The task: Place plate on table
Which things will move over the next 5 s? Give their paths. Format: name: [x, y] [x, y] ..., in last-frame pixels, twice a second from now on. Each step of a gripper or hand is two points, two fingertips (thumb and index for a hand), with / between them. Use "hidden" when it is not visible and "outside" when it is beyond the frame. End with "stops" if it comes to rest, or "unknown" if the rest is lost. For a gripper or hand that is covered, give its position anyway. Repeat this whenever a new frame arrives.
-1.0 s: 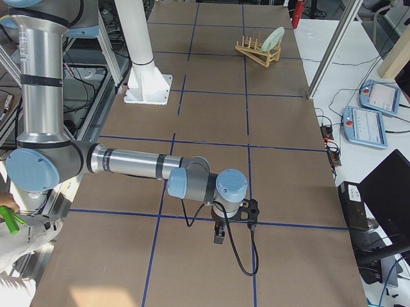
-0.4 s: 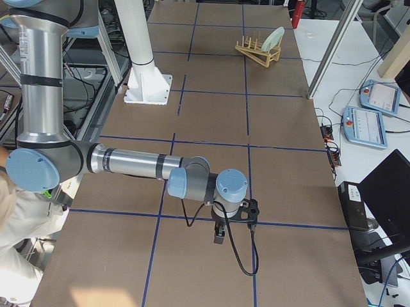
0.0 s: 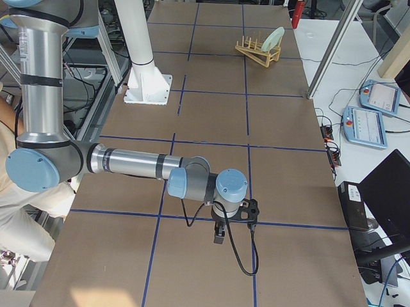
pale green plate: [273, 40] [273, 40] [273, 40] [273, 40] [273, 40] [273, 40] [273, 40] [273, 40] [274, 36] [276, 33] [277, 29]
robot's left gripper: outside outside [259, 3]/[264, 2] [264, 15]/[272, 10] [272, 30]/[282, 21] [271, 36]/[281, 28] [274, 35]/[282, 29] [278, 33]/[285, 28] [280, 32]/[285, 28] [283, 29]/[283, 29] [285, 17]/[285, 17]

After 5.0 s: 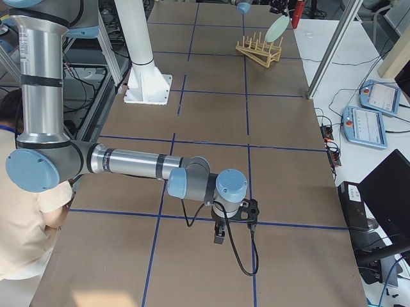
pale green plate: [277, 29] [269, 32] [241, 49] [229, 54] [221, 61] [215, 69] stops
hand on the left: outside [57, 199]/[60, 195] [55, 197]/[59, 193] [54, 196]/[58, 191] [46, 196]/[47, 190] [37, 196]/[35, 190] outside outside outside outside outside
robot's left gripper: [285, 17]/[285, 17] [279, 26]/[279, 26] [250, 55]/[250, 55] [226, 70]/[226, 70] [220, 77]/[220, 77] [220, 76]/[221, 80] [233, 52]/[235, 62] [252, 15]/[249, 22] outside/[237, 3] outside/[226, 3] outside/[226, 1]

